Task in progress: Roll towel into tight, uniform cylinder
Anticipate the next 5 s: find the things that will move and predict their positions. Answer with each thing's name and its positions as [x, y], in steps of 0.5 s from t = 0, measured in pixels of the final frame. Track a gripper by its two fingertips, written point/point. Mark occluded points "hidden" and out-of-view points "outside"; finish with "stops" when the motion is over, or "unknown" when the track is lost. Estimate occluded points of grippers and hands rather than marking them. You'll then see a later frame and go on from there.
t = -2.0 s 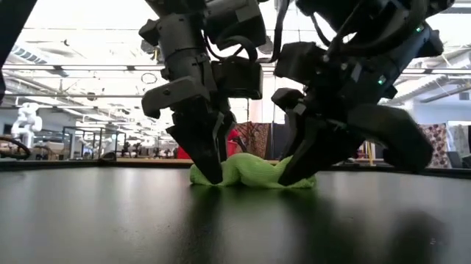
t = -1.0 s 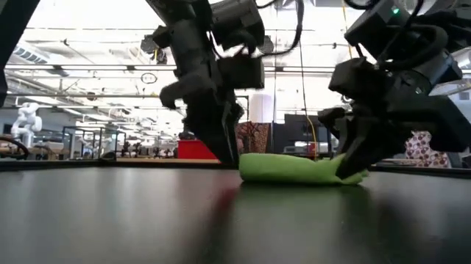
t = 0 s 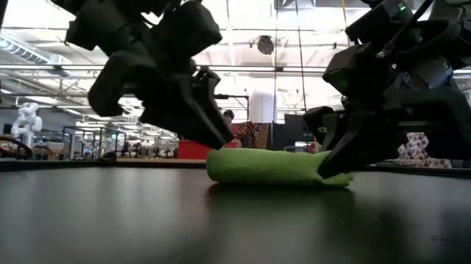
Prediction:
green microfiber towel: [277, 168] [284, 168] [288, 163] [291, 156] [291, 154] [286, 161] [282, 165] [279, 167] [279, 167] [283, 165] [285, 161]
left gripper: [219, 148]/[233, 140] [229, 175]/[237, 163] [227, 161]/[228, 160] [223, 136]/[216, 150] [218, 130]/[206, 149] [214, 151]/[197, 162] [214, 159]/[195, 164] [220, 144]/[201, 148] [212, 134]/[210, 132] [198, 146]/[218, 131] [212, 173]/[223, 147]
right gripper: [321, 176]/[318, 163] [317, 173]/[314, 160] [340, 158]/[322, 151] [371, 139]/[333, 140] [384, 137]/[336, 133] [371, 157]/[327, 133] [360, 171]/[326, 138] [353, 175]/[336, 150] [347, 174]/[341, 157] [342, 163]/[343, 155] [335, 148]/[347, 155]

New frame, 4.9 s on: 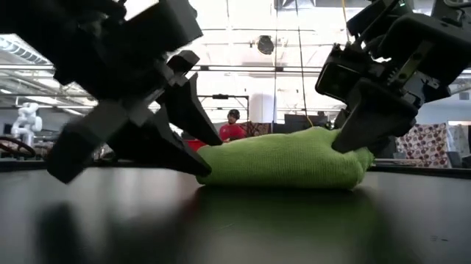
green microfiber towel: [284, 161] [287, 159] [308, 169] [317, 165] [321, 160] [315, 158] [303, 163] [286, 165] [287, 163] [288, 161] [280, 161]
left gripper: [208, 174]/[221, 146] [226, 171]/[232, 153] [235, 192]/[238, 177] [242, 177]/[232, 170] [248, 156]/[217, 166] [252, 147]/[215, 166] [249, 141]/[213, 166] [241, 140]/[207, 166] [230, 120]/[226, 133] [219, 99]/[245, 100] [213, 178]/[242, 139]
right gripper: [336, 150]/[345, 155] [335, 142]/[352, 156] [374, 152]/[325, 144] [413, 147]/[360, 138] [425, 143]/[369, 125] [413, 157]/[360, 121] [371, 172]/[356, 144] [354, 182]/[358, 161] [358, 178]/[357, 159] [362, 174]/[356, 157] [341, 150]/[299, 133]

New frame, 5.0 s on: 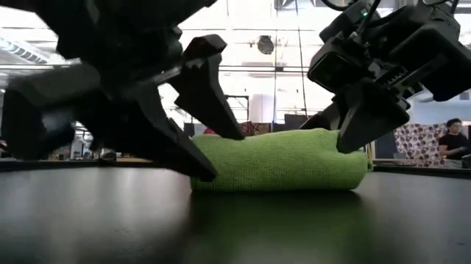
green microfiber towel: [280, 161] [285, 162] [295, 163] [305, 164] [309, 164] [303, 165] [297, 165] [289, 164] [280, 163] [282, 164] [290, 166]
left gripper: [213, 178]/[242, 139] [236, 183]/[241, 153] [244, 180]/[234, 159] [252, 178]/[226, 165] [257, 172]/[220, 169] [259, 162]/[217, 171] [260, 152]/[214, 172] [247, 142]/[224, 150] [229, 131]/[236, 123] [226, 149]/[241, 126] [231, 187]/[241, 151]
right gripper: [341, 150]/[299, 133] [339, 146]/[299, 133] [359, 138]/[316, 129] [379, 130]/[333, 125] [386, 135]/[346, 128] [374, 157]/[350, 141] [362, 180]/[355, 154] [349, 183]/[348, 158] [336, 180]/[337, 160] [333, 176]/[329, 156] [335, 172]/[323, 147]

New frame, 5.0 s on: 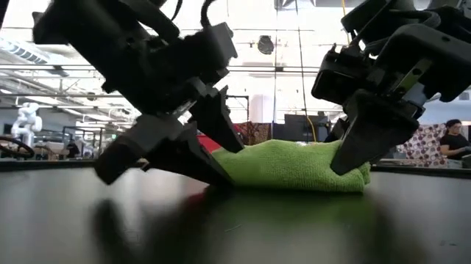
green microfiber towel: [290, 166] [295, 168] [302, 159] [289, 156] [283, 161] [275, 169] [275, 170] [274, 171] [272, 171] [261, 167] [269, 167]
left gripper: [231, 187]/[241, 151] [238, 186]/[238, 168] [237, 180]/[240, 166] [221, 171]/[219, 158] [219, 170]/[219, 158] [216, 170]/[217, 157] [233, 172]/[235, 161] [250, 173]/[252, 165] [263, 174]/[266, 169] [262, 174]/[265, 169] [250, 149]/[254, 145]
right gripper: [335, 172]/[323, 147] [343, 170]/[324, 146] [372, 98]/[335, 123] [380, 105]/[336, 107] [353, 161]/[322, 134] [342, 181]/[341, 157] [342, 182]/[340, 158] [343, 182]/[340, 160] [339, 182]/[335, 160] [318, 178]/[315, 160] [336, 147]/[326, 137]

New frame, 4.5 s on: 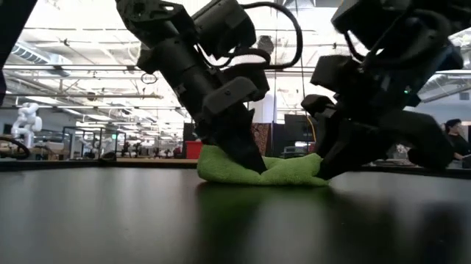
green microfiber towel: [261, 167] [269, 167] [277, 167] [282, 167] [290, 174] [288, 173] [271, 160] [278, 151] [289, 153] [299, 159] [305, 161]
left gripper: [262, 174]/[265, 169] [250, 149]/[254, 145] [239, 124]/[243, 121] [228, 122]/[234, 118] [244, 175]/[254, 170] [244, 175]/[254, 169] [243, 146]/[254, 138] [248, 142]/[260, 132] [252, 158]/[261, 143] [259, 168]/[266, 153] [265, 169]/[271, 153]
right gripper: [318, 178]/[315, 160] [336, 147]/[326, 137] [355, 116]/[336, 114] [374, 132]/[346, 125] [364, 179]/[339, 158] [350, 174]/[340, 161] [343, 153]/[345, 153] [338, 131]/[356, 154] [349, 129]/[363, 161] [374, 130]/[366, 167] [410, 146]/[386, 177]

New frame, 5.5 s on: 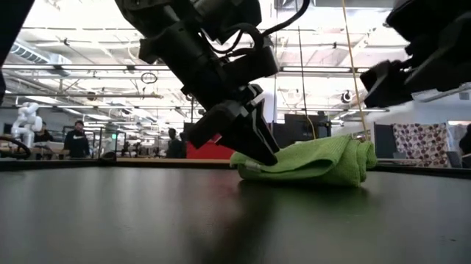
green microfiber towel: [307, 162] [307, 162] [302, 164] [296, 166] [291, 168] [279, 167] [274, 166] stops
left gripper: [274, 164]/[279, 151] [275, 165]/[280, 153] [265, 166]/[272, 156] [256, 167]/[264, 159] [246, 169]/[256, 162] [231, 175]/[241, 167] [234, 125]/[240, 121] [206, 42]/[210, 39] [143, 54]/[146, 50] [127, 81]/[125, 75] [125, 90]/[124, 85]
right gripper: [406, 84]/[366, 103] [372, 148]/[336, 130] [361, 157]/[337, 141] [350, 167]/[337, 152] [339, 176]/[337, 163] [330, 174]/[329, 159] [355, 127]/[326, 133] [352, 51]/[347, 48] [391, 38]/[386, 34] [388, 70]/[383, 67] [386, 72]/[381, 69]

